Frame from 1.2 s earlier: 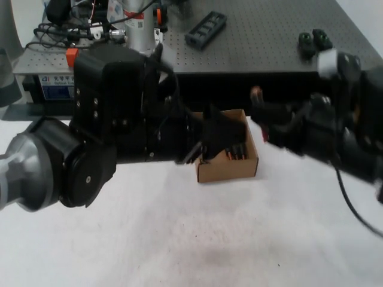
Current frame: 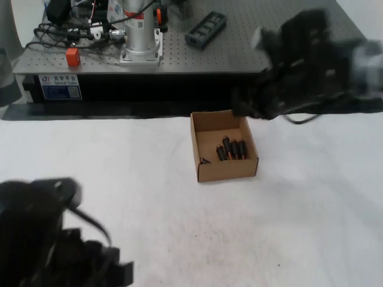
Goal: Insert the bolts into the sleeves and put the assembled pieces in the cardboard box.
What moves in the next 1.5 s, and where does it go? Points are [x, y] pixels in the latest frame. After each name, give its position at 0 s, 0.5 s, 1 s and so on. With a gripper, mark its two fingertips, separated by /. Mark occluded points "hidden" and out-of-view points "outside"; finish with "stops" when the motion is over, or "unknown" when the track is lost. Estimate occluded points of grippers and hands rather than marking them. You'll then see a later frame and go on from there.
left gripper: [131, 267]/[131, 277] [94, 263]/[95, 272] [83, 266]/[85, 274] [79, 270]/[81, 278]
right gripper: [235, 111]/[234, 93] [269, 183]/[268, 171] [286, 218]/[286, 208] [299, 243]/[300, 234]

